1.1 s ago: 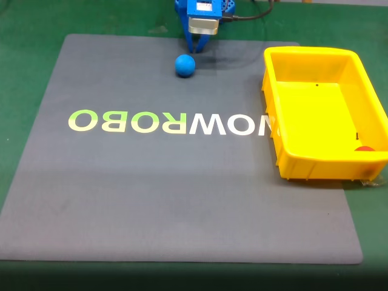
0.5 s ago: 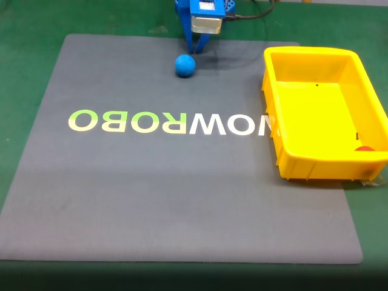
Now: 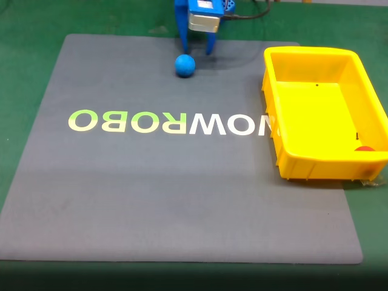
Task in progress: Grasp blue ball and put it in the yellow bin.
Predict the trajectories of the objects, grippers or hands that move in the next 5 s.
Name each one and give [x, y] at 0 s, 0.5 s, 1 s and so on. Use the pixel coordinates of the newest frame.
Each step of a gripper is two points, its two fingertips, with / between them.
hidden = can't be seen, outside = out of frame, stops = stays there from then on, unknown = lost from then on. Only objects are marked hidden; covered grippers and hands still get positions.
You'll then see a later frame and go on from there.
blue ball: [185, 65] [185, 65] [185, 65] [185, 65] [185, 65] [183, 65] [181, 65] [179, 66] [183, 56] [238, 32] [322, 30]
blue gripper: [186, 52]/[207, 55] [172, 46]/[206, 50] [164, 49]/[199, 56] [166, 54]/[202, 58] [167, 61]/[204, 64] [168, 65]/[198, 68] [169, 68]/[193, 72] [169, 69]/[190, 72] [173, 64]/[193, 67] [228, 42]/[251, 42] [312, 42]/[332, 37]

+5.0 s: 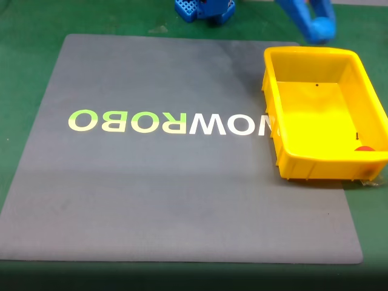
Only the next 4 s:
blue ball: [322, 30] [326, 56] [331, 81] [334, 102] stops
blue gripper: [312, 42]/[332, 37] [317, 45]/[344, 35] [323, 49]/[356, 34] [319, 51]/[354, 33] [275, 49]/[299, 38] [231, 48]/[245, 43] [196, 47]/[201, 48] [194, 53]/[199, 53] [194, 53]/[200, 53]

